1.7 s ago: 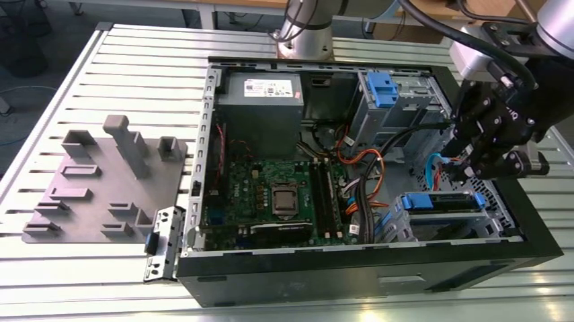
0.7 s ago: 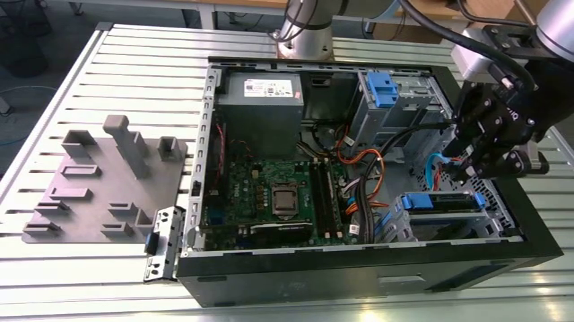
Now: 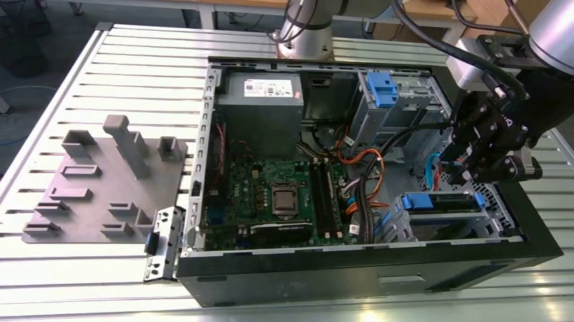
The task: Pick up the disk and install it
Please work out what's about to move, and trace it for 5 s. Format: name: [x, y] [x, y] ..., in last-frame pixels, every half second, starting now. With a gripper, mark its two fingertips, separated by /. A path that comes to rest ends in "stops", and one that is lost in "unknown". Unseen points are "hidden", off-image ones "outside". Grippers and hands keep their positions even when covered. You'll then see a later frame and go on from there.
black robot gripper: [440, 157]/[444, 169] [440, 157]/[444, 169] [440, 157]/[444, 169] [441, 160]/[443, 167] [441, 162]/[443, 167] [441, 164]/[443, 167] [441, 165]/[443, 168] [441, 166]/[443, 170] [441, 167]/[443, 171] stops

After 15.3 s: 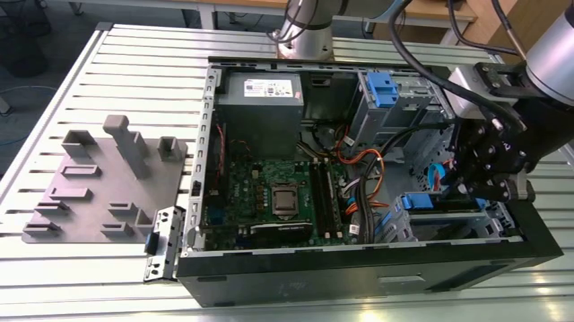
black robot gripper: [441, 181]/[445, 191] [441, 180]/[444, 191] [440, 179]/[443, 191] [439, 179]/[443, 191] [440, 178]/[444, 189] [444, 176]/[447, 187] [449, 174]/[453, 186] [456, 174]/[460, 185] [460, 173]/[465, 185] stops

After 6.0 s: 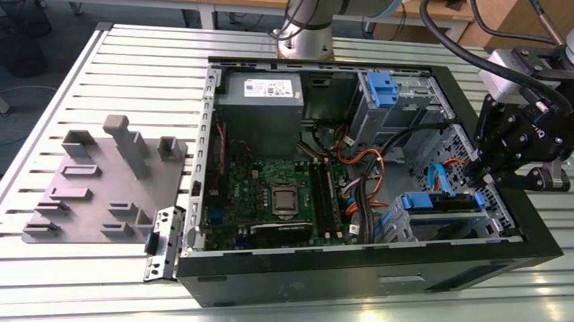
black robot gripper: [464, 171]/[468, 183] [464, 171]/[468, 183] [466, 170]/[470, 183] [466, 169]/[470, 181] [465, 168]/[469, 180] [462, 166]/[466, 178] [459, 161]/[463, 173] [456, 157]/[459, 169] [453, 155]/[456, 167] stops

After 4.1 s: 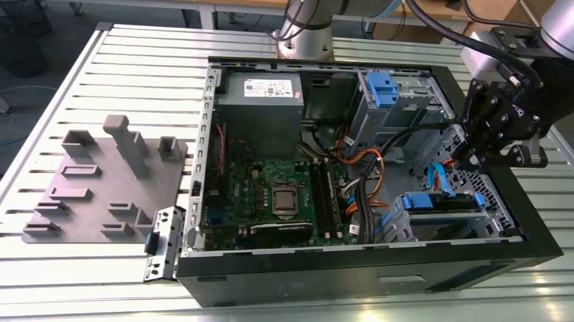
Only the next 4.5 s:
black robot gripper: [452, 155]/[456, 166] [451, 154]/[455, 166] [450, 152]/[456, 167] [448, 148]/[458, 172] [450, 147]/[460, 173] [454, 147]/[464, 172] [459, 147]/[468, 168] stops

